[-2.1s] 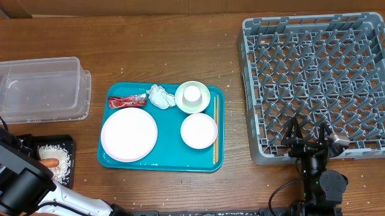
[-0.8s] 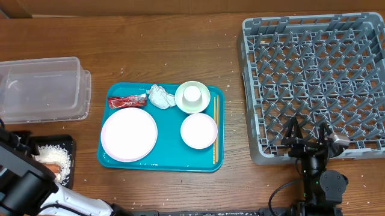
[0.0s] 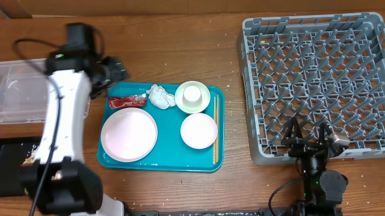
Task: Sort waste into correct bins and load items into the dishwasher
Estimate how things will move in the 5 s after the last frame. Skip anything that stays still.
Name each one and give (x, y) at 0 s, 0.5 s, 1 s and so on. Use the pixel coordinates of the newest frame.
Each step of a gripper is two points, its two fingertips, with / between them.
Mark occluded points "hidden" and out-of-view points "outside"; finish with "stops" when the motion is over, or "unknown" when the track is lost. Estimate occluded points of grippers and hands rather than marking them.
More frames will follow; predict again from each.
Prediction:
crumpled white napkin: (161, 97) (161, 97) (161, 97) (161, 97) (149, 84) (131, 65) (121, 55) hidden hidden hidden (41, 102)
robot's left gripper: (105, 88)/(126, 75) (138, 86)/(159, 82) (146, 86)/(163, 86) (146, 87)/(165, 88) (152, 93)/(162, 94) (150, 67)/(150, 67) (66, 56)/(66, 56) (32, 89)/(57, 66) (94, 80)/(121, 68) (116, 97)/(141, 91) (131, 103)/(147, 90)

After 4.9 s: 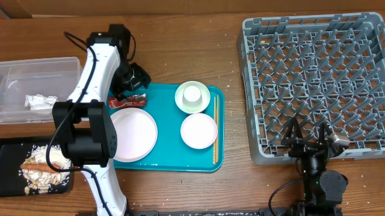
red wrapper: (127, 101) (127, 101) (128, 99) (131, 96) (103, 77) (54, 89) stops
robot's left gripper: (129, 100)/(146, 88) (135, 106)/(148, 93) (134, 105)/(142, 97) (136, 104)/(136, 104) (97, 56)/(97, 56) (35, 87)/(49, 64) (83, 69)/(105, 56) (140, 59)/(171, 56) (126, 60)/(157, 54) (102, 68)/(130, 55) (96, 66)/(123, 52)
robot's right gripper: (291, 118)/(319, 124) (291, 118)/(319, 124) (291, 118)/(319, 124) (291, 118)/(319, 124) (291, 118)/(319, 124) (291, 118)/(319, 124) (291, 118)/(319, 124) (291, 118)/(319, 124) (291, 118)/(319, 124) (292, 118)/(319, 123) (287, 122)/(294, 115)

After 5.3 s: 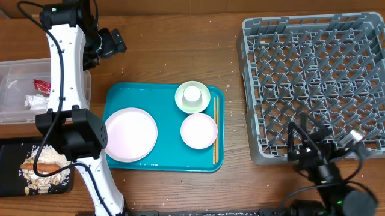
white cup: (192, 95) (192, 95) (192, 95) hidden hidden hidden hidden hidden hidden (315, 68) (358, 87)
robot's right gripper: (291, 119)/(303, 110) (252, 73)/(274, 70) (181, 81)/(210, 73) (179, 81)/(207, 78) (181, 96)/(208, 94) (179, 98)/(205, 96) (181, 99)/(204, 95) (187, 100)/(204, 97) (208, 74)/(226, 74) (343, 59)/(360, 72) (347, 78)/(369, 98)

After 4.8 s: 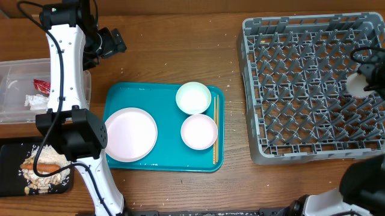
white cup: (360, 85) (354, 91) hidden (351, 94) stops
pale green bowl: (193, 98) (193, 98) (193, 98) (193, 98) (193, 98) (193, 98) (194, 90) (244, 59) (289, 39) (287, 46) (289, 54)
robot's right gripper: (357, 75)/(375, 92) (339, 82)/(360, 102) (249, 59)/(273, 64) (171, 98)/(192, 91) (169, 108)/(186, 101) (178, 110)/(184, 107) (179, 92)/(179, 92) (231, 43)/(232, 43) (300, 33)/(300, 33) (291, 43)/(291, 43) (299, 46)/(299, 47)

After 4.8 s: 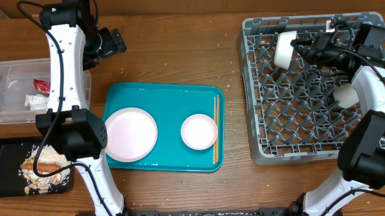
pale green bowl: (285, 50) (294, 61) (302, 70) stops
pink bowl: (199, 132) (199, 132) (199, 132) (199, 132) (199, 132) (201, 130) (216, 117) (261, 90) (297, 79) (296, 86) (298, 90)
robot's right gripper: (290, 46)/(290, 46) (313, 53)/(315, 61) (333, 41)/(345, 56) (204, 92)/(224, 94) (173, 126)/(193, 126) (175, 132)/(188, 131) (188, 125)/(188, 125) (261, 73)/(261, 73) (293, 76)/(293, 76) (295, 83)/(295, 84) (298, 85)/(298, 85)

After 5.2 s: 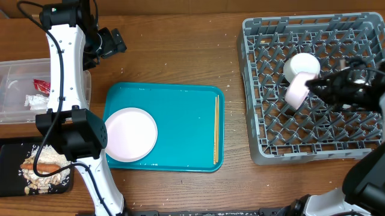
pink bowl: (300, 91) (313, 111) stops
pink plate: (129, 134) (129, 134) (129, 134) (129, 134) (129, 134) (129, 134) (129, 134) (133, 132) (153, 120) (173, 108) (189, 98)
robot's right gripper: (305, 86)/(305, 87) (338, 107)/(346, 118) (305, 83)/(329, 100) (202, 97)/(226, 97) (158, 128)/(175, 124) (145, 126)/(162, 122) (150, 134)/(164, 131) (150, 141)/(160, 138) (156, 140)/(158, 140) (186, 125)/(186, 125) (238, 80)/(238, 80)

